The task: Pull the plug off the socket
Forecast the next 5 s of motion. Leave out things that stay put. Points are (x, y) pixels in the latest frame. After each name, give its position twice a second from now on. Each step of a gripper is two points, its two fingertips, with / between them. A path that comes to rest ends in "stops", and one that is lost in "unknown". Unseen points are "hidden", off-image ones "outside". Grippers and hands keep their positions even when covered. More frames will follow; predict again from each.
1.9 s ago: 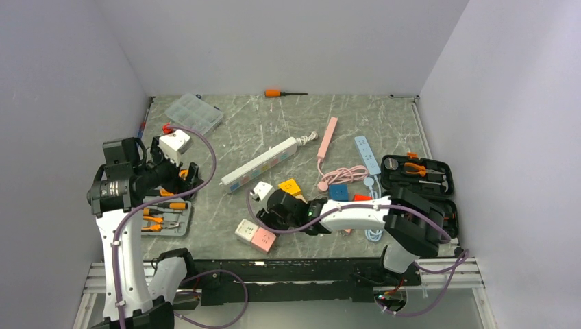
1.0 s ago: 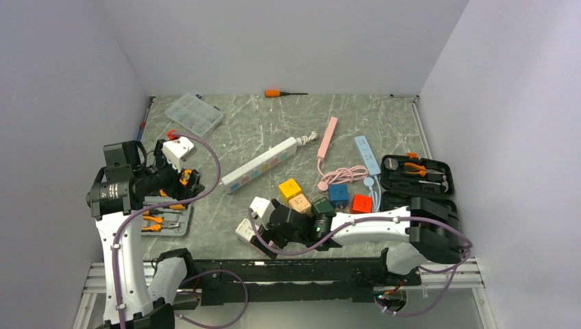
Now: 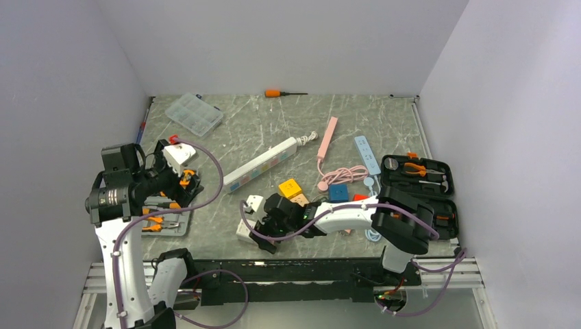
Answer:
white cube adapter: (248, 231) (246, 219) (240, 196) (232, 193) (238, 195) (249, 195) (248, 202) (246, 202) (245, 200) (248, 201) (254, 199)
pink cube adapter: (263, 240) (261, 227) (255, 203) (249, 199) (254, 200) (264, 200) (264, 207) (262, 206) (260, 204) (263, 204) (268, 204)
robot's left gripper: (183, 164)/(203, 186) (188, 170)/(204, 197) (208, 187)/(212, 220) (220, 191)/(221, 219) (241, 185)/(236, 206) (252, 183)/(245, 202) (249, 187)/(243, 208) (252, 191)/(245, 211) (255, 191)/(249, 206) (255, 190)/(249, 204) (261, 188)/(255, 201)
robot's right gripper: (260, 247)/(269, 226) (263, 242)/(271, 226) (254, 210)/(262, 196) (248, 212)/(253, 198) (251, 211)/(257, 198) (263, 214)/(269, 202) (265, 220)/(269, 208) (261, 218)/(264, 207) (261, 217)/(265, 207) (263, 218)/(267, 207) (269, 219)/(275, 207)

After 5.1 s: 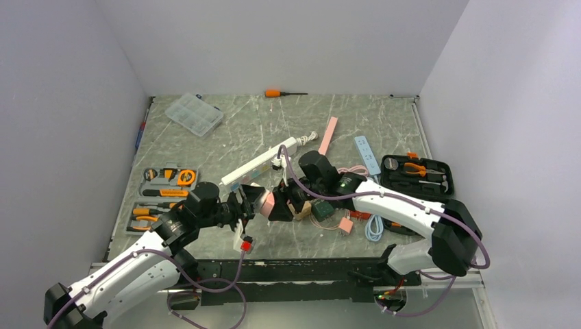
white cube adapter: (255, 199) (246, 190) (231, 184) (237, 193) hidden hidden hidden hidden (244, 217) stops
pink cube adapter: (270, 204) (280, 214) (301, 206) (312, 164) hidden hidden (349, 150) stops
robot's left gripper: (262, 189)/(256, 201) (242, 172)/(237, 186) (230, 173)/(225, 187) (245, 197)/(239, 212) (261, 208)/(252, 223) (259, 205)/(256, 221) (251, 211)/(253, 225) (243, 185)/(249, 208) (208, 165)/(223, 188) (202, 175)/(218, 196) (202, 175)/(218, 195)
robot's right gripper: (271, 219)/(277, 207) (285, 234)/(292, 222) (294, 222)/(305, 211) (319, 169)/(336, 170) (338, 166)/(354, 170) (341, 163)/(357, 168) (341, 162)/(364, 170) (334, 154)/(360, 160) (311, 179)/(332, 177) (310, 188)/(316, 187) (301, 203)/(304, 202)

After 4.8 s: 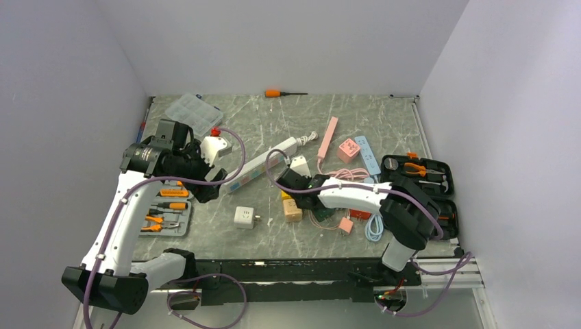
tan cube adapter: (292, 210) (281, 208) (271, 206) (270, 205) (269, 204) (269, 204) (269, 203) (269, 201) stops
yellow cube adapter: (290, 192) (287, 192) (284, 193) (285, 200) (287, 207) (286, 208) (285, 210) (282, 213) (281, 213) (281, 213) hidden
robot's left gripper: (201, 175)/(218, 196) (202, 174)/(219, 194) (201, 176)/(218, 196) (200, 180)/(217, 200) (201, 182)/(217, 201) (200, 184)/(217, 204) (200, 184)/(217, 204) (200, 185)/(217, 205) (200, 185)/(216, 205) (199, 185)/(216, 206) (200, 189)/(215, 211)
robot's right gripper: (305, 199)/(309, 197) (282, 212)/(287, 209) (275, 171)/(282, 168) (278, 181)/(283, 178) (295, 194)/(301, 191) (286, 191)/(309, 181) (275, 215)/(292, 197) (274, 224)/(289, 205) (276, 222)/(289, 209) (277, 221)/(288, 210) (281, 222)/(293, 210)

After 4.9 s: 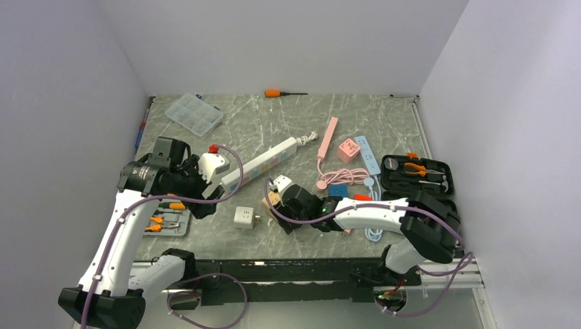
tan cube adapter: (273, 201) (266, 190) (268, 196) (268, 188) (264, 186) (260, 187) (257, 188) (257, 187) (262, 187) (273, 189) (273, 189)
yellow cube adapter: hidden (277, 204) (281, 209) (281, 200) (278, 197) (274, 197) (271, 197) (271, 195) (276, 196) (286, 198) (297, 205)
robot's left gripper: (199, 189)/(215, 211) (199, 175)/(212, 204) (211, 171)/(215, 204) (226, 176)/(224, 206) (242, 178)/(235, 202) (261, 180)/(252, 201) (264, 179)/(259, 193) (264, 179)/(259, 193) (267, 178)/(263, 192) (278, 181)/(273, 193) (287, 182)/(280, 193)
robot's right gripper: (281, 223)/(293, 211) (274, 215)/(286, 202) (280, 223)/(292, 211) (278, 212)/(291, 202) (276, 209)/(290, 200) (272, 211)/(284, 201) (269, 211)/(280, 201) (270, 212)/(280, 202) (275, 212)/(286, 201) (287, 215)/(298, 205) (294, 218)/(306, 208)

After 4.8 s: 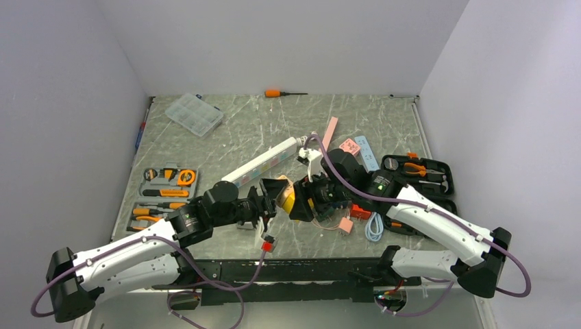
tan cube adapter: (280, 190) (260, 187) (243, 185) hidden hidden hidden (267, 208) (267, 208) (267, 208) hidden hidden
yellow cube adapter: (292, 201) (306, 215) (319, 226) (326, 220) (324, 211) (324, 196) (317, 181) (308, 175) stops
robot's left gripper: (285, 181)/(279, 193) (268, 171)/(261, 183) (244, 177)/(236, 190) (274, 178)/(266, 193) (269, 198)/(264, 214) (265, 199)/(262, 223) (243, 151)/(249, 175) (214, 175)/(226, 196) (210, 172)/(224, 191) (197, 167)/(214, 183) (195, 167)/(212, 182)
robot's right gripper: (292, 217)/(304, 207) (304, 228)/(317, 219) (316, 238)/(329, 229) (321, 231)/(336, 225) (321, 227)/(338, 223) (321, 205)/(338, 203) (311, 184)/(327, 183) (300, 180)/(316, 178) (294, 178)/(318, 173) (249, 198)/(265, 184) (239, 225)/(253, 203)

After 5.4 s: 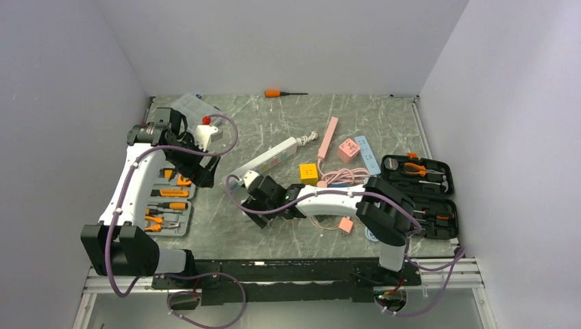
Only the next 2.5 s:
robot's left gripper: (195, 170)/(213, 185) (195, 167)/(214, 181) (184, 156)/(207, 163) (182, 159)/(206, 162) (185, 165)/(209, 170) (186, 157)/(211, 163)
robot's right gripper: (257, 219)/(273, 200) (287, 163)/(312, 154) (393, 143)/(417, 157) (392, 158)/(414, 170) (379, 163)/(404, 172) (380, 158)/(405, 166)

